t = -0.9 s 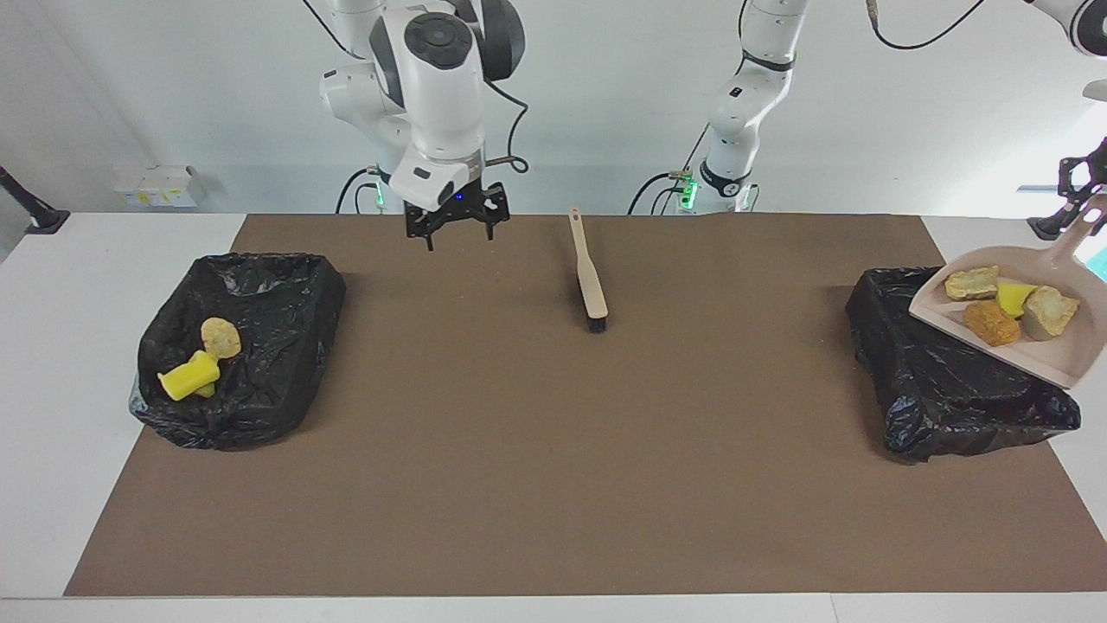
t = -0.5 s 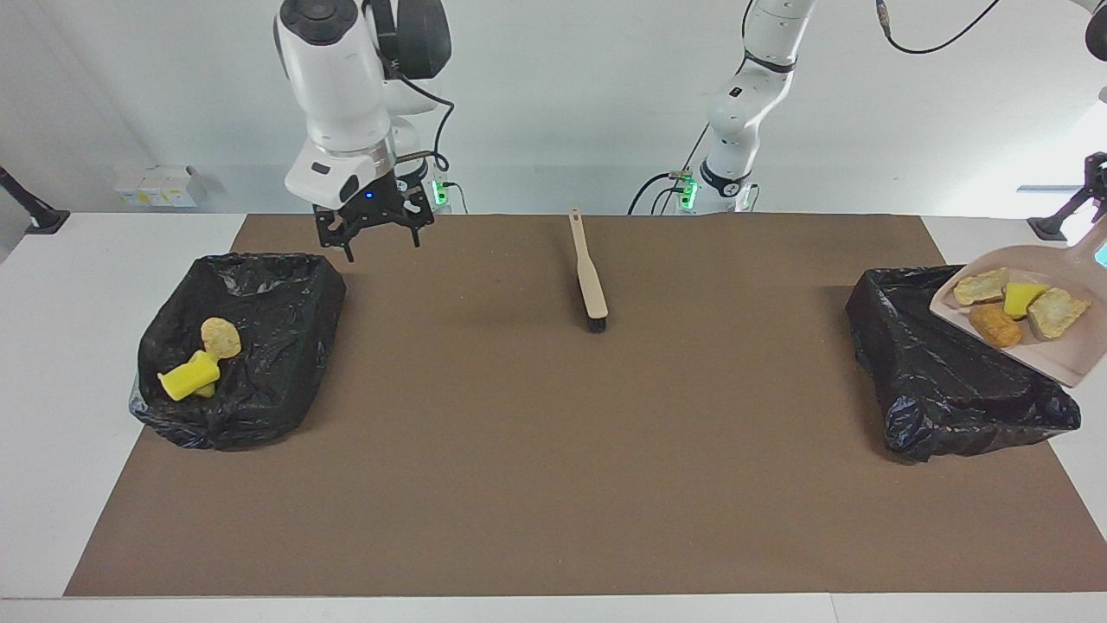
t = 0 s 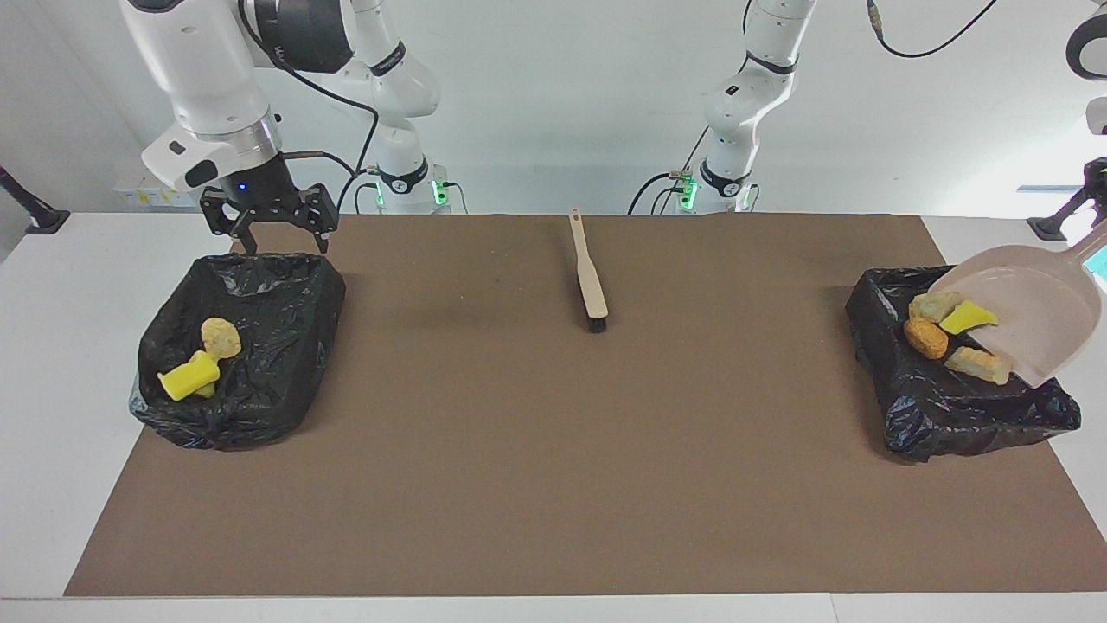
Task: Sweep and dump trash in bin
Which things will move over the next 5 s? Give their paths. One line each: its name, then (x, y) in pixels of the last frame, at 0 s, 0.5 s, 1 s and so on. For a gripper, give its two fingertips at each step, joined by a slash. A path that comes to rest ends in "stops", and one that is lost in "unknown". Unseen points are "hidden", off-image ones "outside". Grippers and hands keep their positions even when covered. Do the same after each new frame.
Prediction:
beige dustpan: (1027, 306) (1043, 315) (1062, 313) (1005, 332) (847, 364) (691, 401) (595, 429) stops
yellow sponge piece: (969, 317) (965, 334) (979, 347) hidden (979, 348) stops
bread chunk with orange crust: (977, 365) (969, 398) stops
robot's left gripper: (1104, 222)/outside outside outside (1072, 226)/(1101, 234) (880, 261)/(905, 269) (699, 302)/(719, 307) (593, 348)/(611, 350) (589, 350)/(607, 352) (587, 348)/(604, 348) (585, 350)/(602, 350) (583, 352)/(626, 347)
robot's right gripper: (257, 251)/(323, 249) (237, 221)/(303, 224) (238, 200)/(303, 203) stops

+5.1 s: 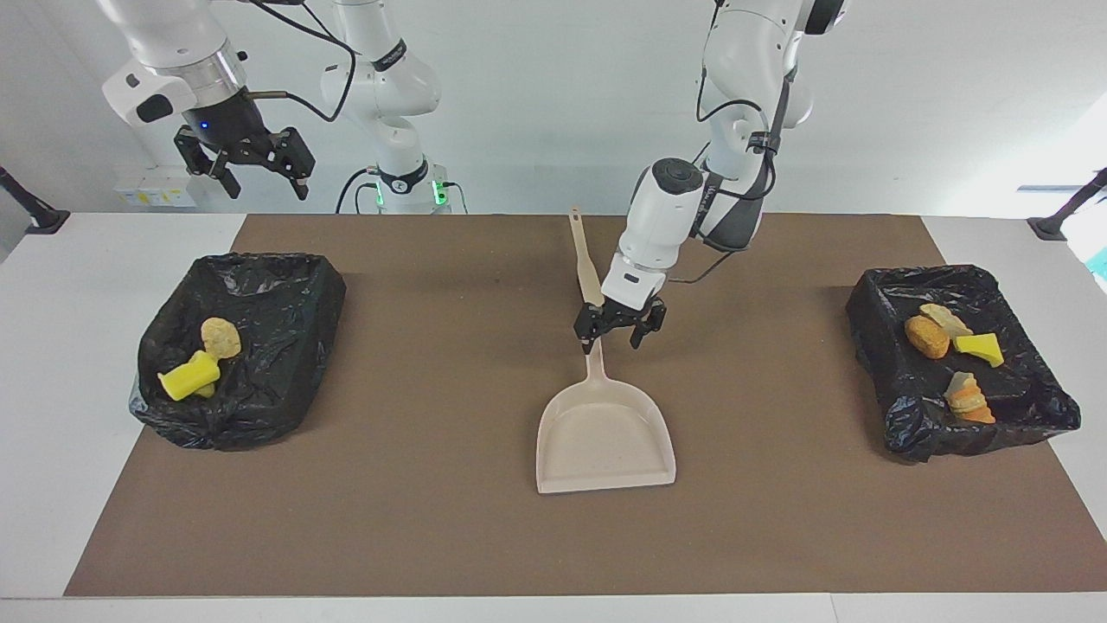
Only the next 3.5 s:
robot's left gripper: (588, 354)/(631, 348) (677, 345)/(724, 340) (769, 313)/(821, 315) (832, 267)/(889, 271) (850, 226)/(911, 228) (851, 226)/(912, 228) (854, 217)/(916, 220) (860, 203)/(923, 205)

